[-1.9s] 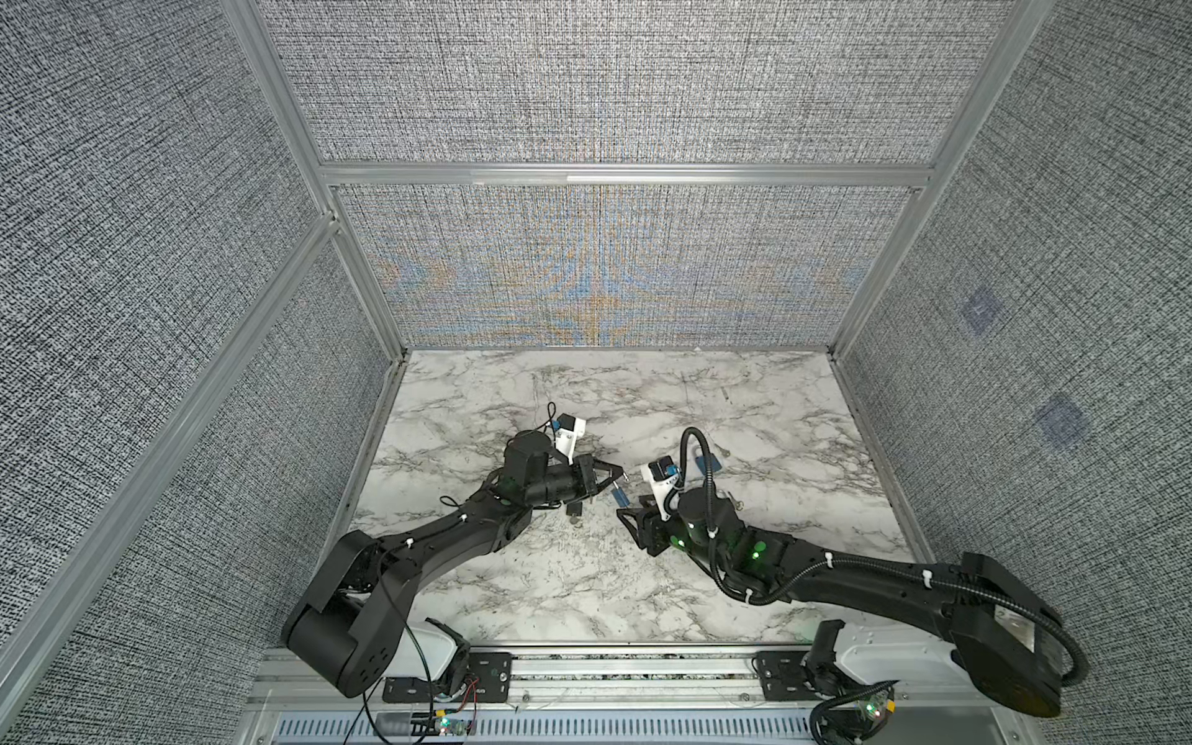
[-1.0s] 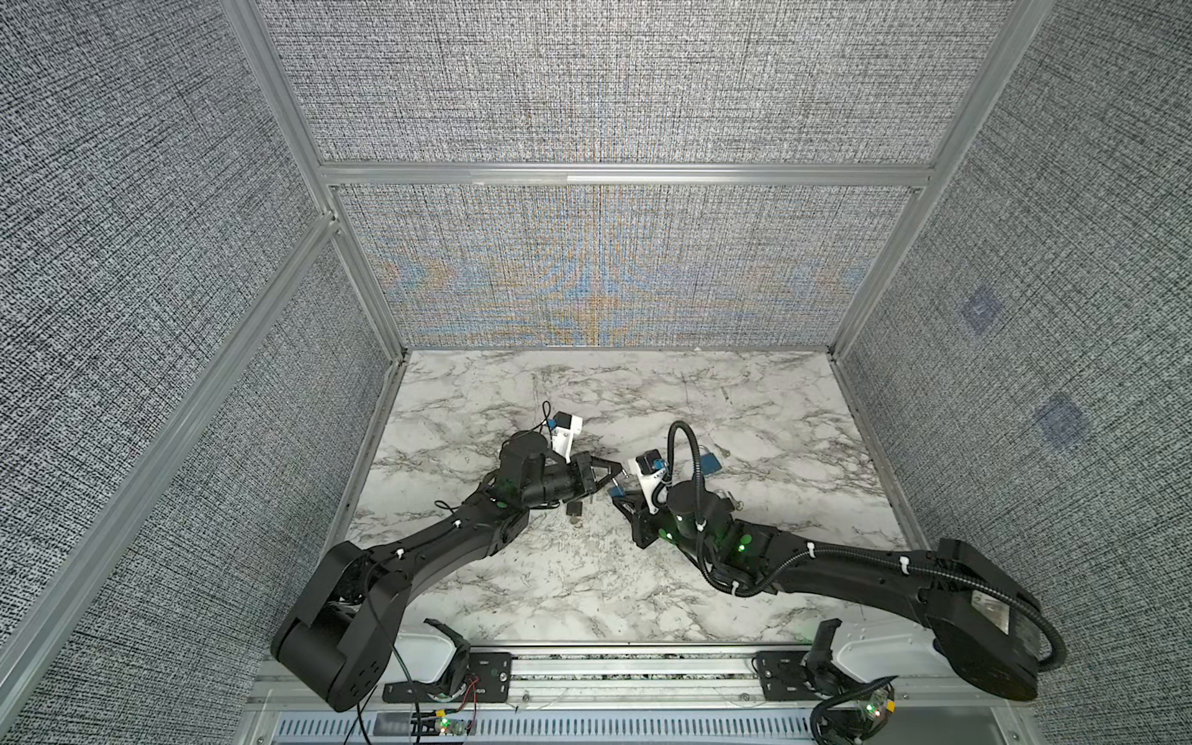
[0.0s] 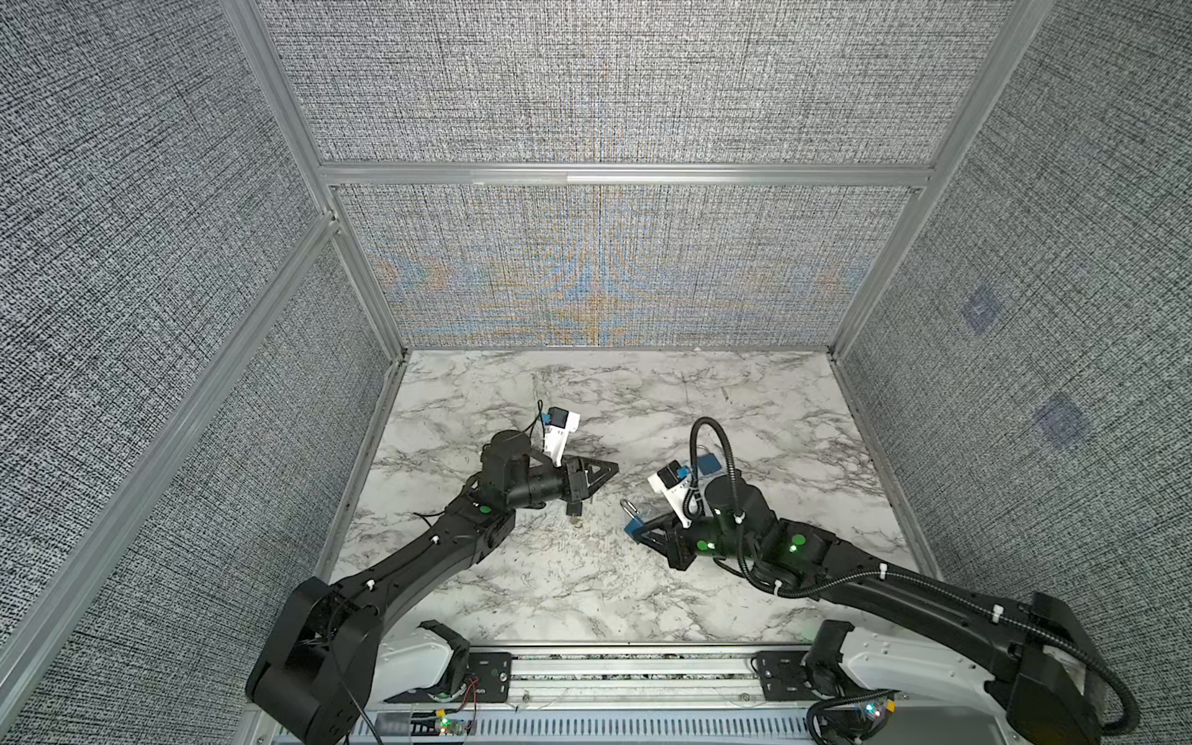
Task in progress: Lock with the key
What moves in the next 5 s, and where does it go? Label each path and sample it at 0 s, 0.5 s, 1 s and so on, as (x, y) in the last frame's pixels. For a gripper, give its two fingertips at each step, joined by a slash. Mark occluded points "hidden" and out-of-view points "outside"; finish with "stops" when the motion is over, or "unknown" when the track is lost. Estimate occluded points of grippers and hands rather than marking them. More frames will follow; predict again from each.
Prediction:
robot's left gripper: (609, 467)/(618, 468) (626, 494)/(631, 499) stops

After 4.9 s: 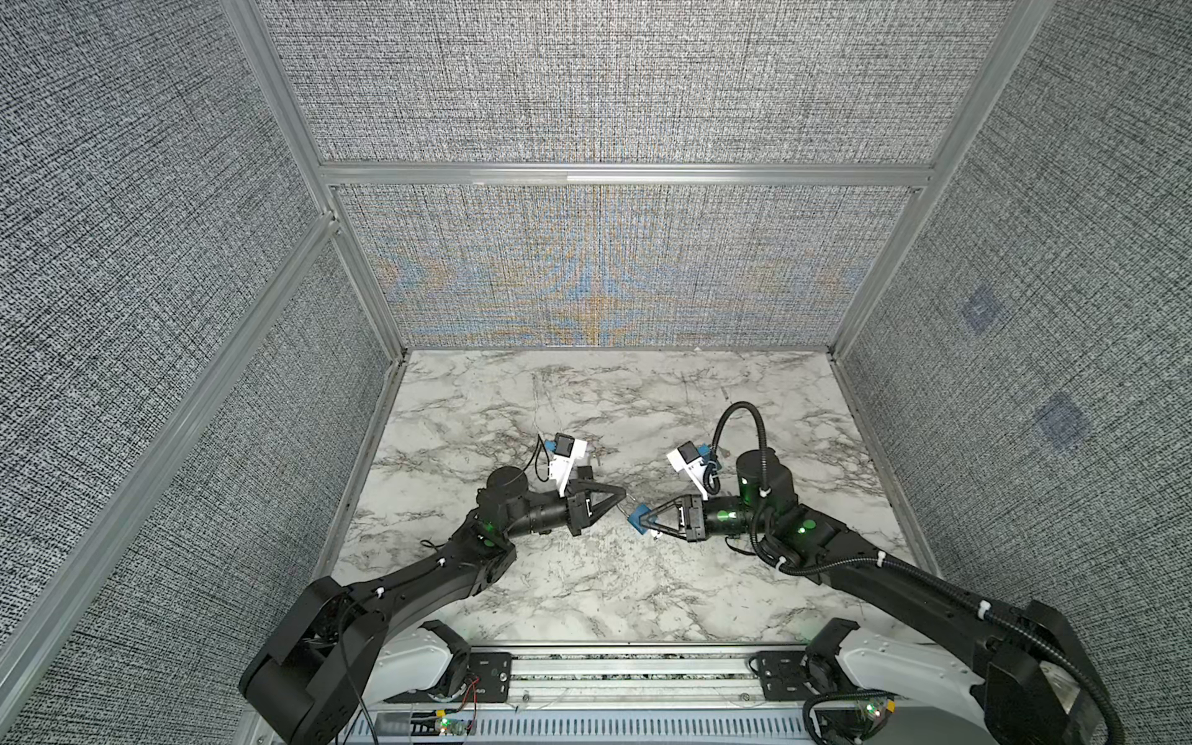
blue padlock: (639, 514) (639, 511) (639, 507) (634, 499) (631, 496) (629, 499) (629, 498) (628, 500) (622, 498) stops
small silver key: (652, 535) (653, 531) (654, 528) (649, 521) (648, 518) (646, 520) (646, 520) (645, 521) (639, 517) stops
robot's left gripper: (626, 496)/(626, 497) (627, 491)/(628, 492) (626, 489)/(626, 490) (620, 483)/(622, 486) (607, 483)/(614, 490) (612, 475)/(618, 480) (615, 477)/(616, 478) (620, 482)/(620, 483) (611, 484)/(612, 485) stops
robot's right gripper: (639, 519)/(640, 519) (641, 515)/(642, 515) (641, 514)/(642, 514) (638, 509)/(638, 508) (635, 503)/(635, 503) (633, 505)/(633, 505) (633, 505)/(633, 505) (633, 506)/(633, 506) (624, 502)/(625, 502) stops

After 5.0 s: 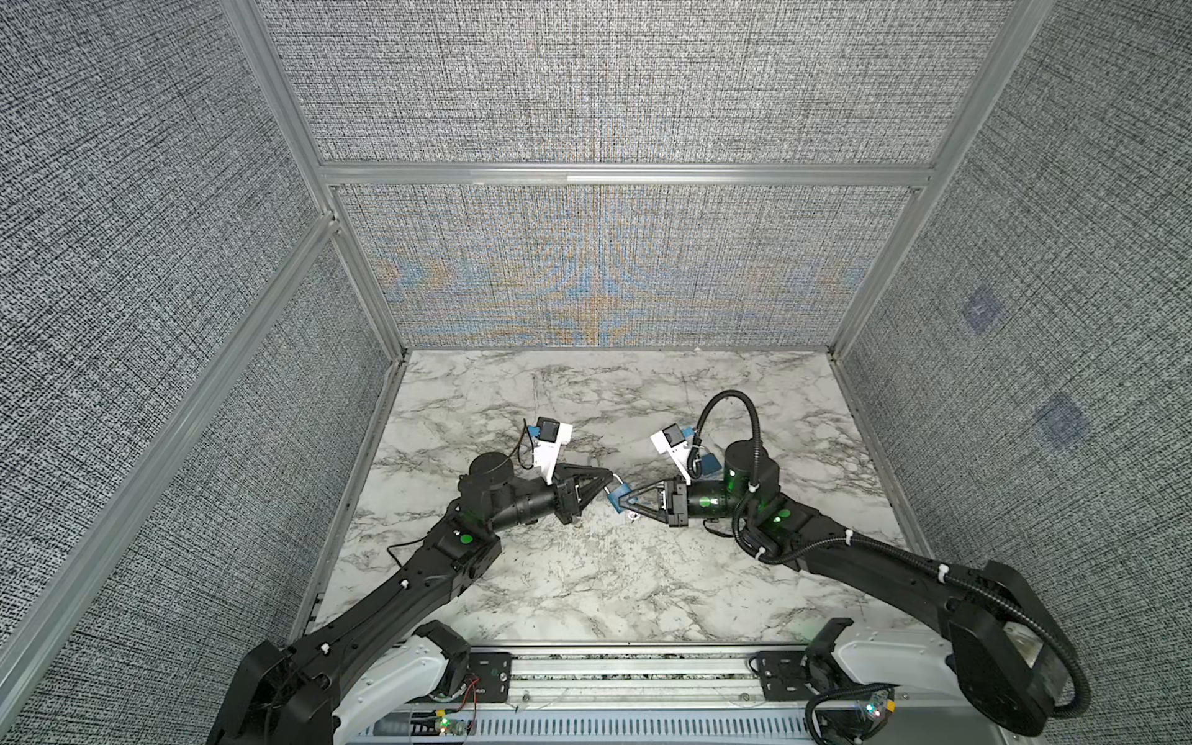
blue padlock: (617, 494) (617, 494) (617, 494) (611, 491) (609, 482) (609, 477) (609, 474) (608, 470) (595, 459) (609, 476) (653, 499)
small silver key: (631, 512) (631, 512) (631, 512) (624, 507) (625, 497) (625, 493) (623, 491) (622, 490) (628, 490) (665, 467) hidden
robot's left gripper: (611, 475)/(613, 477) (613, 478)/(614, 478) (614, 478)/(615, 479) (610, 480)/(611, 481) (600, 463)/(600, 463) (600, 461)/(601, 461) (599, 455)/(600, 456) (596, 455)/(598, 455) (583, 442)/(584, 442) (603, 466)/(604, 466) (651, 485)/(652, 485)
robot's right gripper: (620, 500)/(620, 500) (620, 500)/(621, 499) (619, 500)/(620, 499) (623, 496)/(627, 493) (632, 493)/(634, 491) (621, 484)/(623, 483) (617, 489)/(618, 488) (620, 490)/(620, 490) (629, 505)/(629, 505) (679, 477)/(679, 477) (725, 506)/(725, 506)

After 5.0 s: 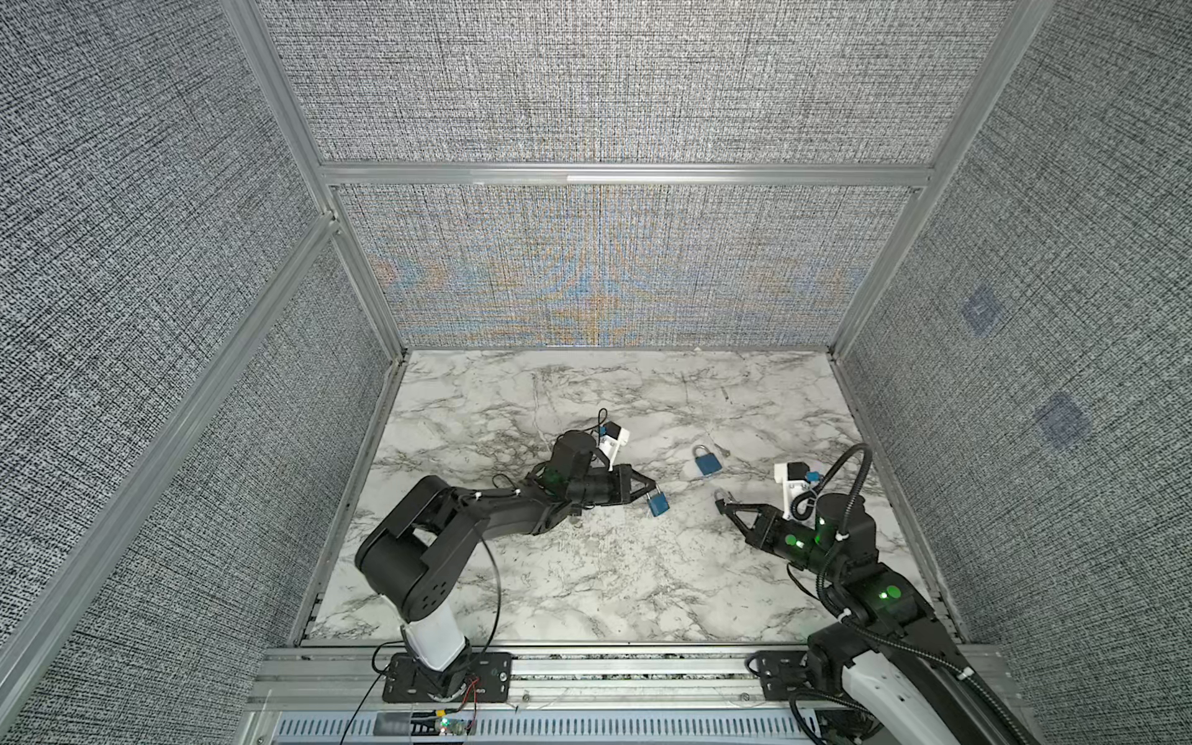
blue padlock: (656, 501) (677, 507) stops
robot's left gripper: (654, 485)/(655, 485) (677, 496)/(678, 496) (678, 497)/(682, 496) (668, 490)/(677, 487) (655, 464)/(665, 463) (616, 465)/(627, 465) (606, 466)/(617, 465) (596, 468)/(607, 466) (539, 477)/(555, 472) (513, 483)/(528, 475) (512, 488)/(527, 480)
robot's right gripper: (726, 509)/(726, 509) (727, 522)/(727, 522) (725, 522)/(725, 522) (724, 519)/(724, 519) (712, 513)/(712, 513) (699, 509)/(699, 509) (694, 508)/(697, 510) (691, 499)/(697, 502) (649, 480)/(661, 480) (593, 461)/(612, 460) (576, 462)/(596, 460)

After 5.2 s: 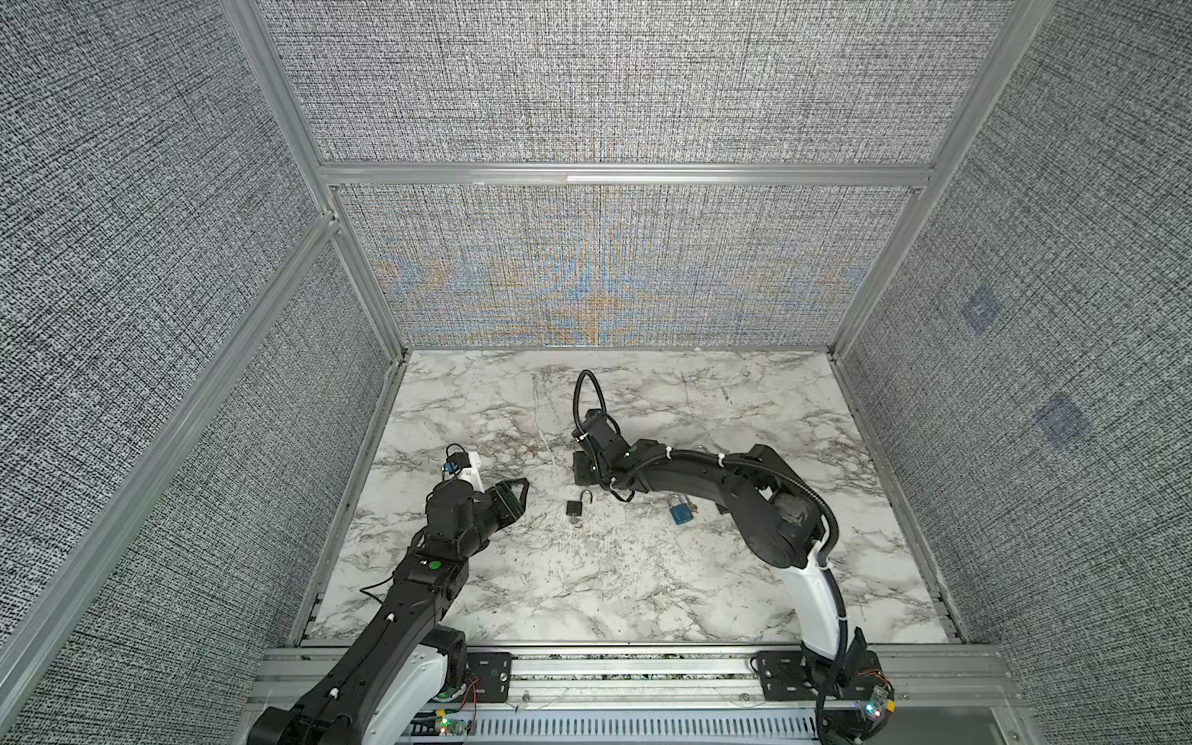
robot's left gripper: (512, 490)/(527, 482) (510, 491)/(525, 483) (510, 493)/(525, 485) (510, 492)/(524, 484) (508, 492)/(522, 483) (507, 491)/(521, 483) (514, 488)/(526, 482) (541, 492)/(551, 487) (566, 492)/(574, 488) (578, 491)/(585, 488) (586, 490)/(591, 488)
robot's right gripper: (575, 466)/(595, 465) (575, 465)/(592, 463) (576, 471)/(592, 467) (578, 468)/(591, 465) (579, 473)/(594, 470) (583, 473)/(591, 471) (592, 477)/(601, 475) (588, 487)/(598, 483) (580, 502)/(589, 497) stops

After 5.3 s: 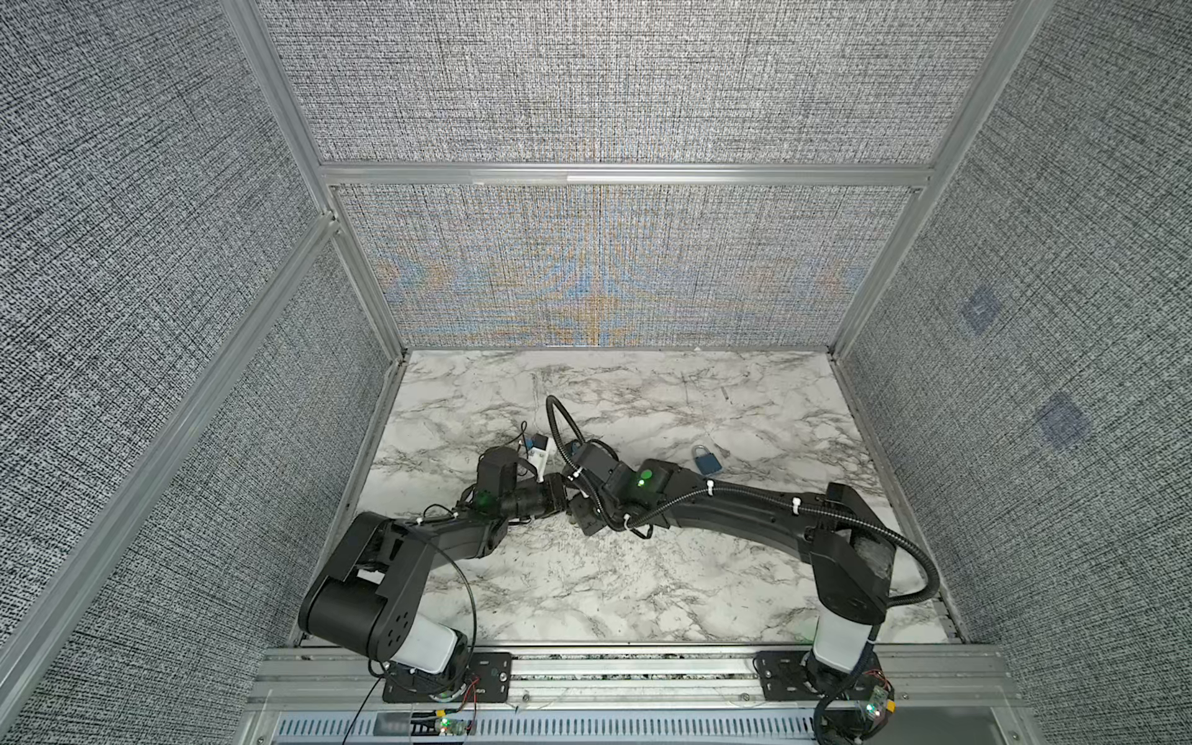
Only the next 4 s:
robot's left gripper: (589, 491)/(592, 489) (594, 489)/(595, 489) (588, 475)/(588, 475) (581, 473)/(582, 472) (582, 471)/(583, 471) (582, 469)/(583, 469) (581, 468)/(581, 468) (580, 468)/(580, 468) (563, 463)/(573, 458)
robot's right gripper: (580, 508)/(589, 502) (580, 511)/(594, 503) (594, 521)/(619, 507) (599, 512)/(617, 499) (582, 498)/(591, 491) (583, 494)/(588, 489) (582, 492)/(587, 488) (584, 490)/(586, 489) (612, 500)/(613, 499)

